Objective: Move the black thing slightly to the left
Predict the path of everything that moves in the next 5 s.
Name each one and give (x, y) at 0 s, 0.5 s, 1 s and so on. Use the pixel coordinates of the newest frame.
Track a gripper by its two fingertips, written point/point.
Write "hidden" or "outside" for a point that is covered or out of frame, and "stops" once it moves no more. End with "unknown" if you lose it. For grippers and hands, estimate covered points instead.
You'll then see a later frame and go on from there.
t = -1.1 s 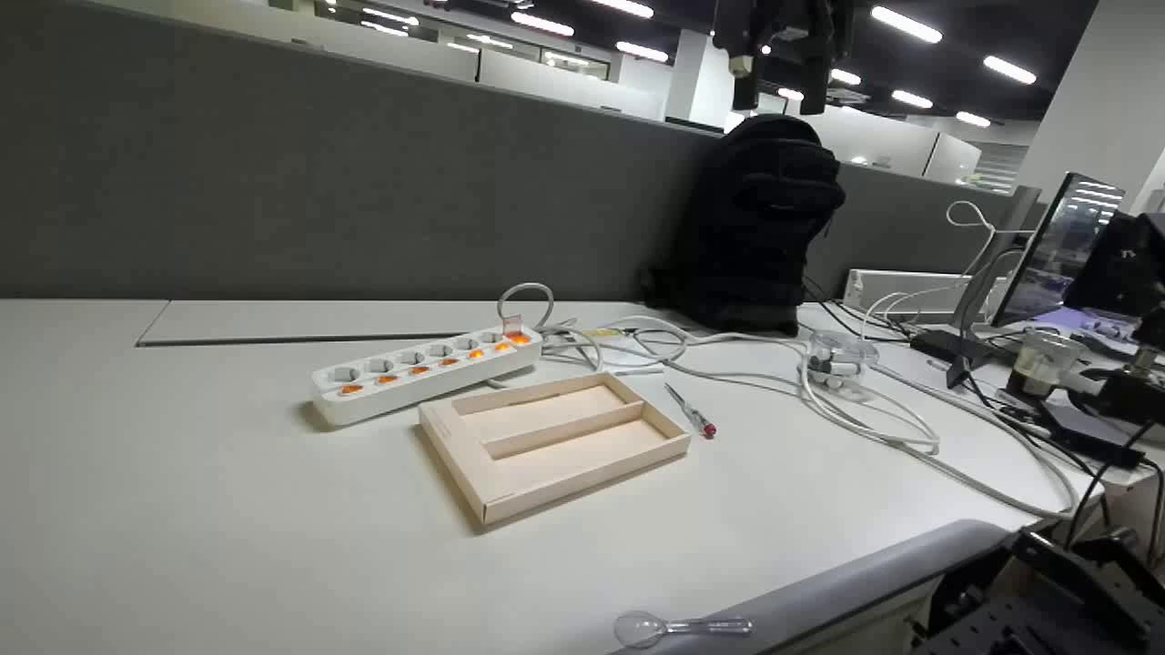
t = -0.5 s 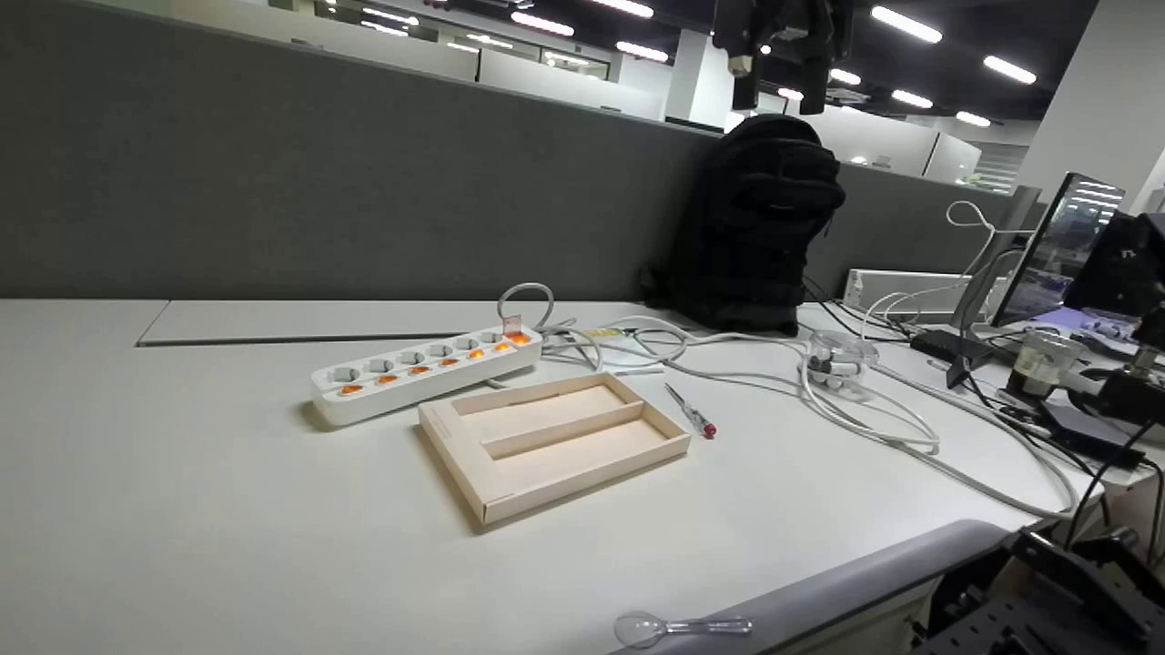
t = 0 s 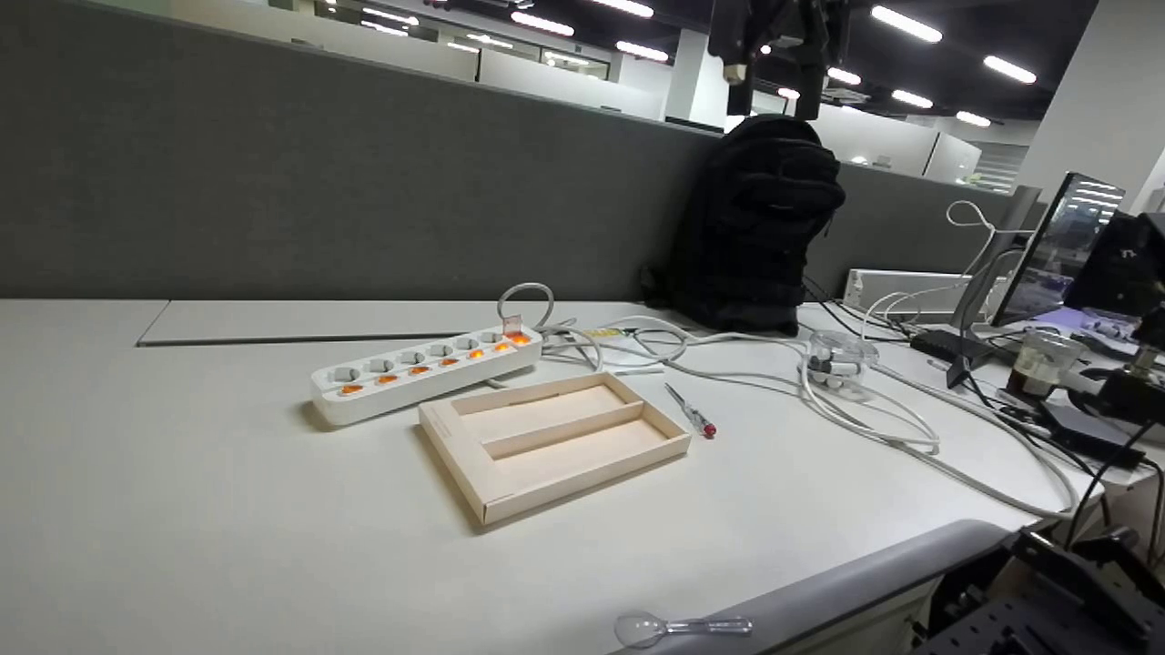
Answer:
silver pen with red cap: (692, 411) (692, 411) (692, 411) (692, 411) (692, 411) (692, 411) (692, 411) (692, 411) (691, 411) (677, 394) (648, 358)
gripper: (800, 120)/(740, 116) (779, 210)/(720, 209) (768, 259)/(708, 256) (762, 285)/(700, 282) (756, 348)/(694, 343) (749, 386)/(687, 378) (738, 398)/(679, 392) (726, 414)/(672, 410) (707, 418)/(680, 415) (698, 408)/(680, 406) (662, 360)/(645, 359)

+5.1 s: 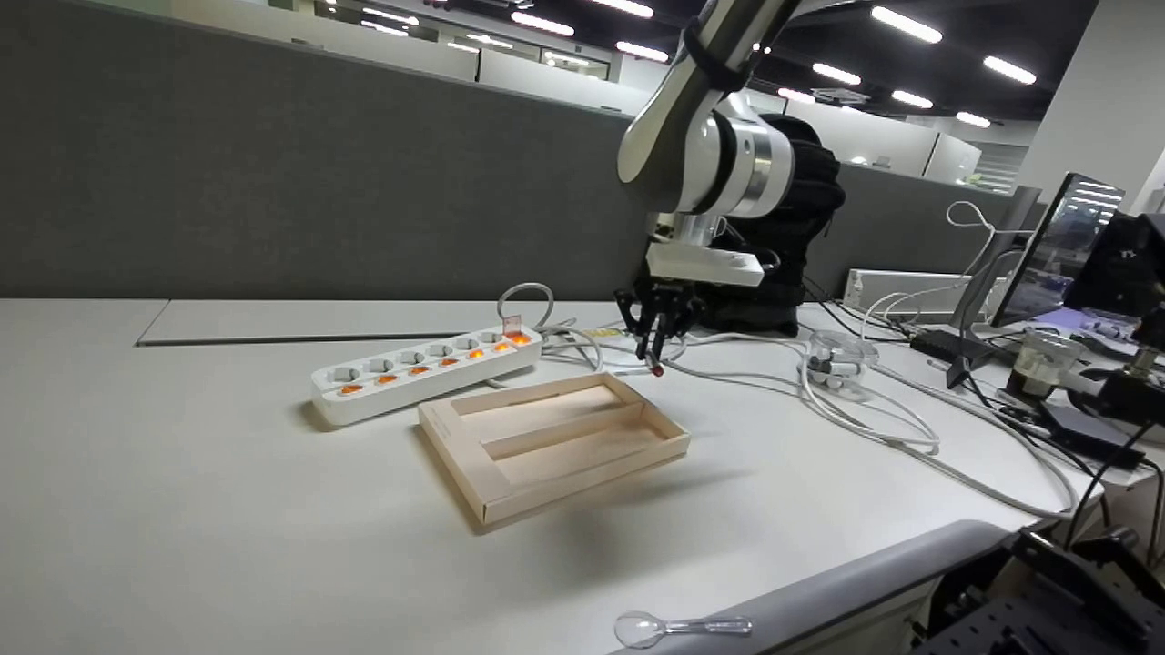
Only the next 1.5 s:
silver pen with red cap: (644, 353) (595, 365) (584, 383) (585, 391)
gripper: (656, 357)/(638, 356) (607, 372)/(588, 372) (596, 389)/(578, 389) (608, 390)/(570, 390)

